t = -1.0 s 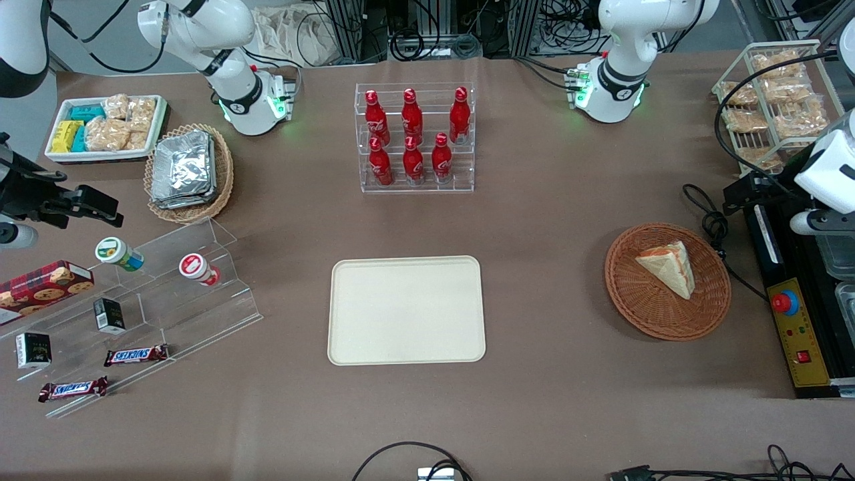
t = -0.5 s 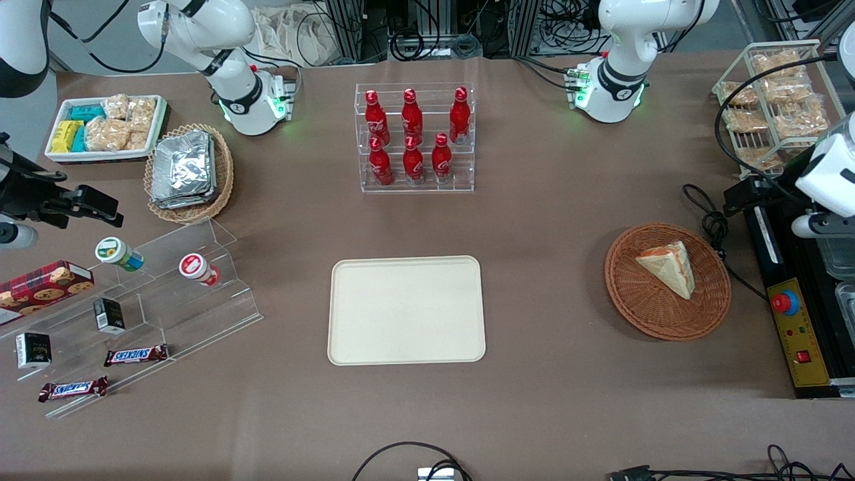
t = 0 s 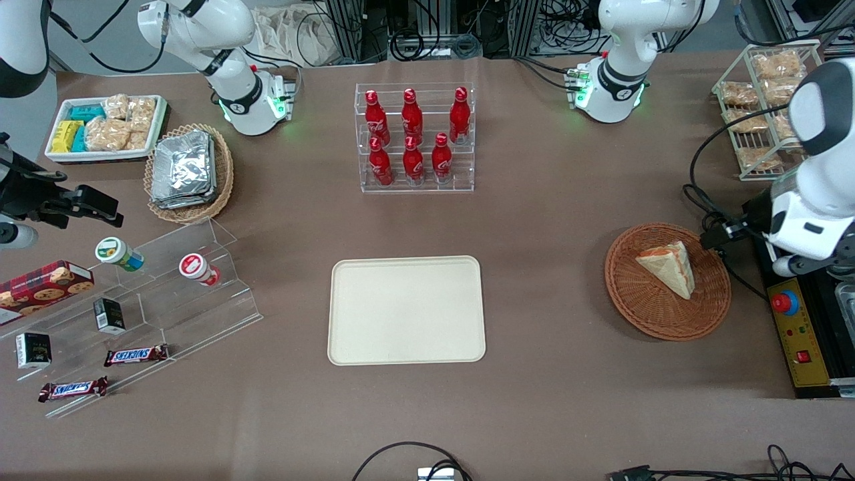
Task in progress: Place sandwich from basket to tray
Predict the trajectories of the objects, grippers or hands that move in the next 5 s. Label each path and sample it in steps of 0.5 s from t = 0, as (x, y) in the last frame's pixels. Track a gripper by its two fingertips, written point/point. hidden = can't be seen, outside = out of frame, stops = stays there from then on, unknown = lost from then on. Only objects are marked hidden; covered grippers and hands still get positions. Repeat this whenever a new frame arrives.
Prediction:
triangular sandwich: (671, 267) (671, 267) (671, 267) (671, 267) (672, 268) (676, 272) (671, 276) (652, 282) (633, 288) (595, 297) (537, 308)
gripper: (704, 244)/(747, 228) (681, 256)/(712, 234) (682, 254)/(708, 230) (669, 259)/(691, 234) (659, 263)/(680, 239) (664, 260)/(673, 250) (669, 261)/(675, 256) (659, 263)/(666, 262) (636, 264)/(644, 264) (599, 268)/(607, 268) (531, 280)/(539, 279)

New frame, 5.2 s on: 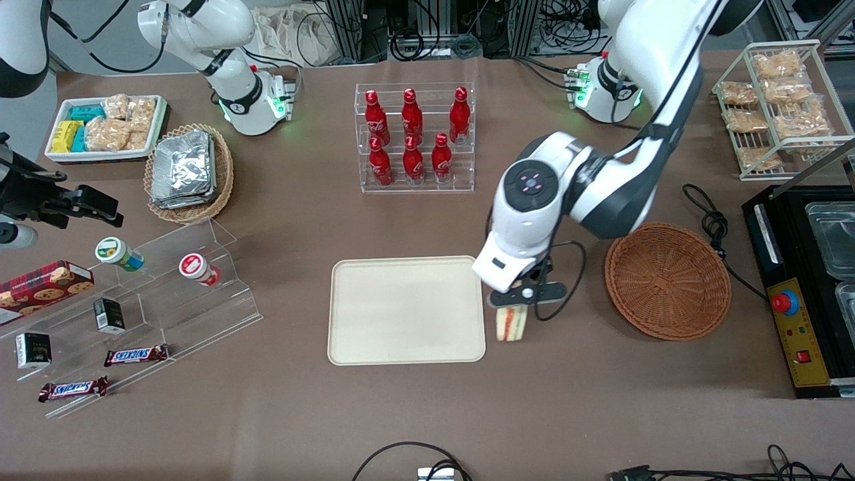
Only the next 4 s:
triangular sandwich: (512, 313) (475, 310) (460, 304) (453, 295) stops
gripper: (508, 286)/(515, 285) (470, 288)/(477, 287) (460, 284)/(466, 283) (449, 275)/(457, 274) (437, 279)/(468, 274) (456, 300)/(495, 287) (563, 318)/(606, 296) (620, 305)/(666, 283) (676, 269)/(728, 255)

